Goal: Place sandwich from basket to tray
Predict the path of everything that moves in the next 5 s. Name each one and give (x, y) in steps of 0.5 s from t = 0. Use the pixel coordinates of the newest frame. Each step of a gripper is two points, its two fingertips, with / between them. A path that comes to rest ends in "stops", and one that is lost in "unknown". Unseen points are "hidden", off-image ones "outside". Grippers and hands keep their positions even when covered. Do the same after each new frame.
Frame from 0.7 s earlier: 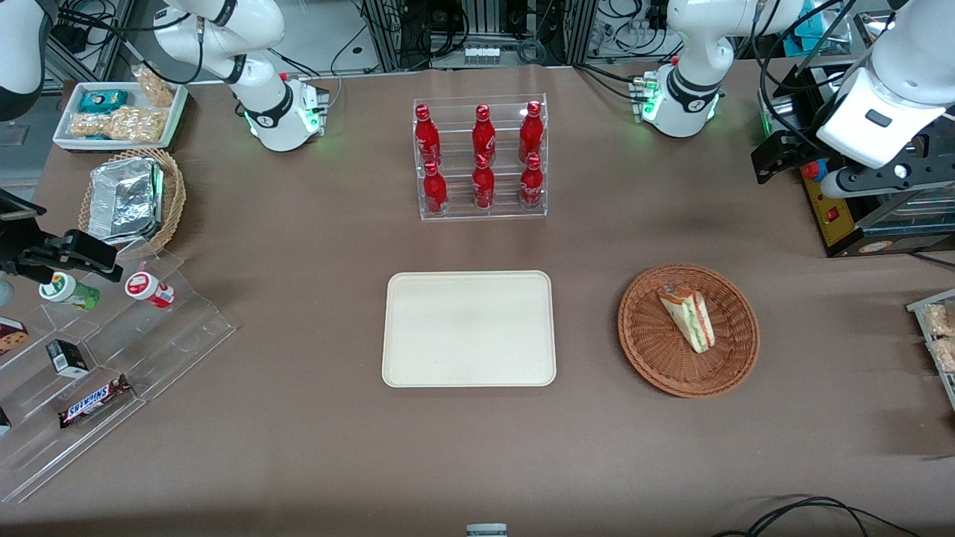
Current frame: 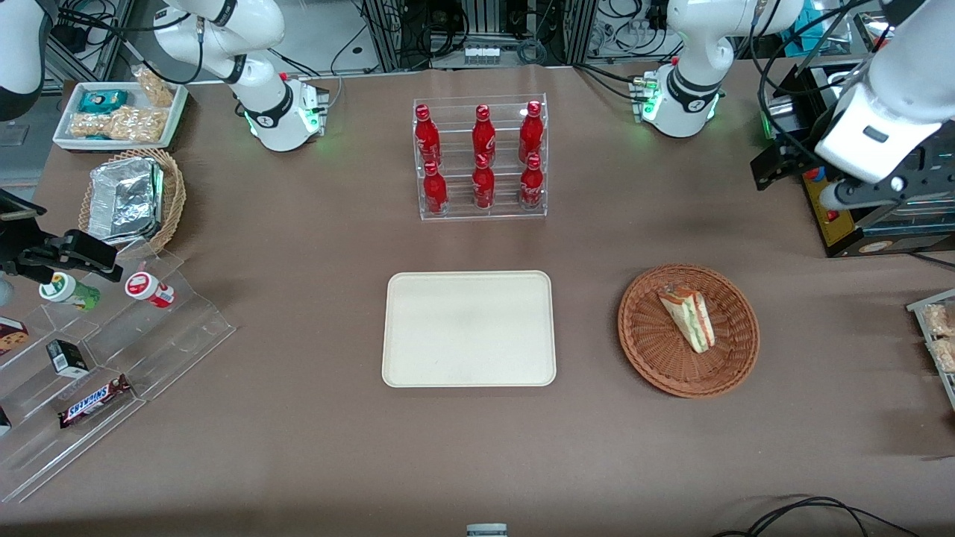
triangular sandwich: (688, 318) (688, 318) (688, 318) (688, 318) (688, 318) (686, 319) (687, 321) (635, 321) (558, 328) (490, 342) (471, 329)
gripper: (760, 186)/(823, 177) (731, 241)/(786, 231) (710, 305)/(752, 289) (685, 317)/(721, 296) (675, 326)/(709, 305) (667, 327)/(694, 307) (682, 324)/(691, 317) (636, 316)/(641, 313) (541, 321)/(547, 319) (483, 328)/(488, 328) (462, 312)/(475, 314)

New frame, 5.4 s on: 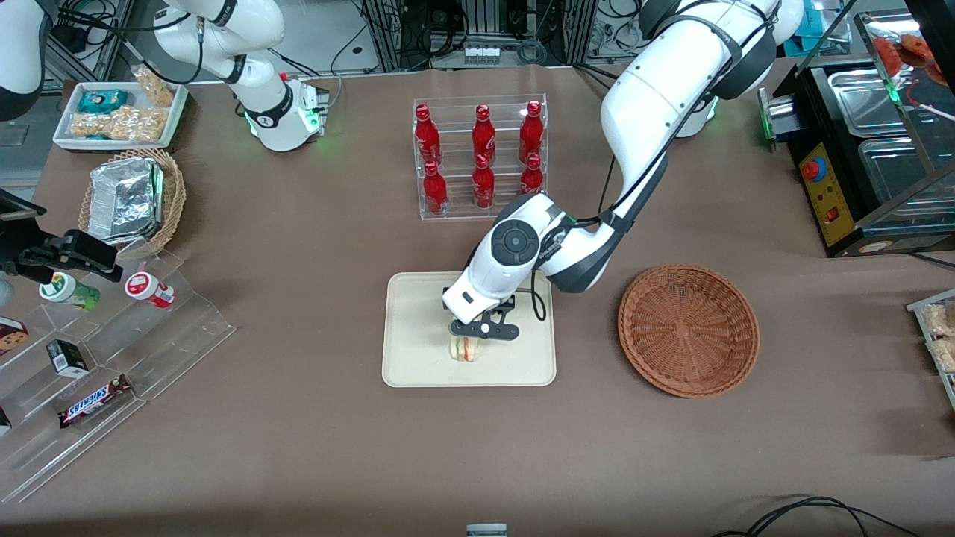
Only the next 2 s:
gripper: (456, 312)/(483, 315) (477, 308)/(522, 305) (632, 256)/(685, 255) (746, 222)/(804, 215) (785, 190)/(848, 182)

